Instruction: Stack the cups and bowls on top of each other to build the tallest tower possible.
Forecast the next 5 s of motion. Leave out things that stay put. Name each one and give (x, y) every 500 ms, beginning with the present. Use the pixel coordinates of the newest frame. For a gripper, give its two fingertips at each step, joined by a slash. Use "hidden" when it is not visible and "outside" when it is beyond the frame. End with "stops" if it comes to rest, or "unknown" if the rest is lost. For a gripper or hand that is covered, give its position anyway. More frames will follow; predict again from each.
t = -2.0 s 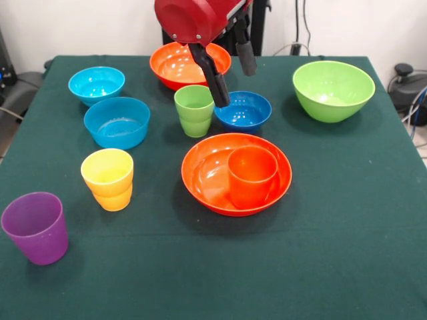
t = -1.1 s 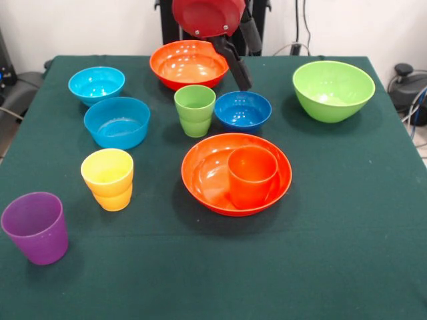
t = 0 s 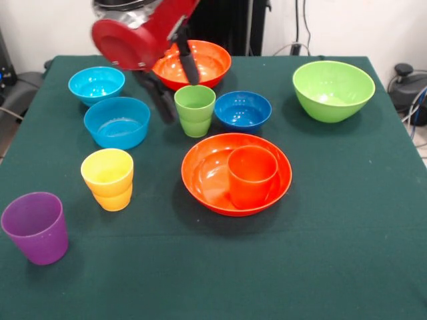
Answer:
gripper: (196, 83)/(179, 110) (152, 99)/(130, 126) (122, 121)/(95, 145) (79, 113)/(44, 130) (60, 94)/(20, 107) (76, 75)/(38, 88) (100, 63)/(66, 76) (127, 70)/(95, 82) (131, 90)/(99, 102) (142, 110)/(113, 123) (151, 128)/(124, 141)

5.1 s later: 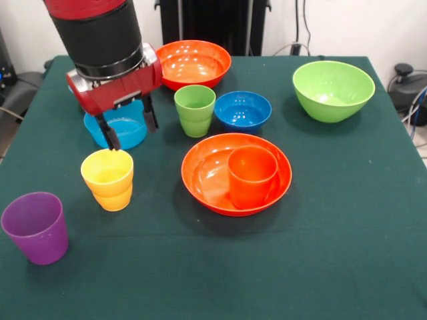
gripper: (151, 131)/(124, 144) (140, 151)/(111, 164) (134, 160)/(105, 172) (134, 161)/(104, 173) (131, 156)/(100, 168) (134, 157)/(104, 169) (142, 155)/(113, 167) (144, 156)/(116, 168) (160, 163)/(133, 176) (175, 170)/(150, 183) (174, 169)/(150, 183)

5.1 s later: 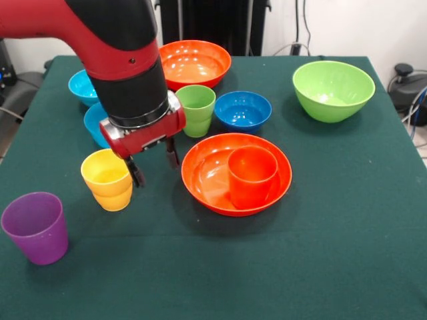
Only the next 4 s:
gripper: (173, 169)/(148, 182) (154, 159)/(126, 171) (135, 151)/(106, 162) (121, 148)/(93, 159) (125, 141)/(98, 151) (130, 137)/(104, 147) stops

